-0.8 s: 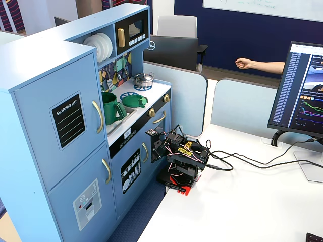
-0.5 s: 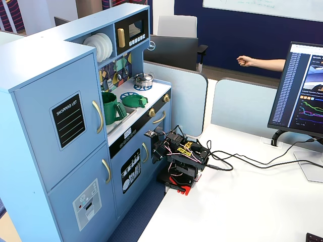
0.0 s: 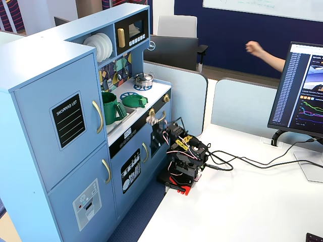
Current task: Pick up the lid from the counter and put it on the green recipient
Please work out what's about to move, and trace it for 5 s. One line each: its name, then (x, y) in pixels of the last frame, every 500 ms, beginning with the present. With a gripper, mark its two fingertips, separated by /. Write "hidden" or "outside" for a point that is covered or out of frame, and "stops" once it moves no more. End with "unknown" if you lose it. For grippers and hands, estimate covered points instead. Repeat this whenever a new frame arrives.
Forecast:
green lid: (134, 101) (134, 101) (134, 101) (134, 101) (134, 99) (132, 95) (123, 94) (115, 93) (109, 92) (109, 94) (109, 96)
black robot gripper: (152, 154)/(153, 152) (144, 108)/(145, 106) (139, 106)/(143, 103) (135, 104)/(141, 101) (133, 101)/(139, 97) (136, 96)/(137, 94) (128, 94)/(130, 92) (120, 92)/(122, 90) (113, 91)/(116, 89) (113, 94)/(116, 90) (112, 96)/(116, 92)

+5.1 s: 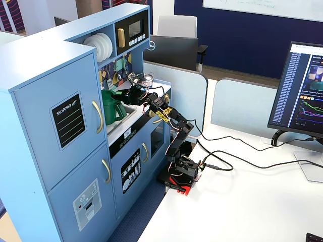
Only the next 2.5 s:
black robot gripper: (112, 96)/(116, 92) (107, 93)/(119, 84) (142, 119)/(145, 115) (148, 144)/(150, 141) (153, 163)/(154, 162) (153, 163)/(154, 162)

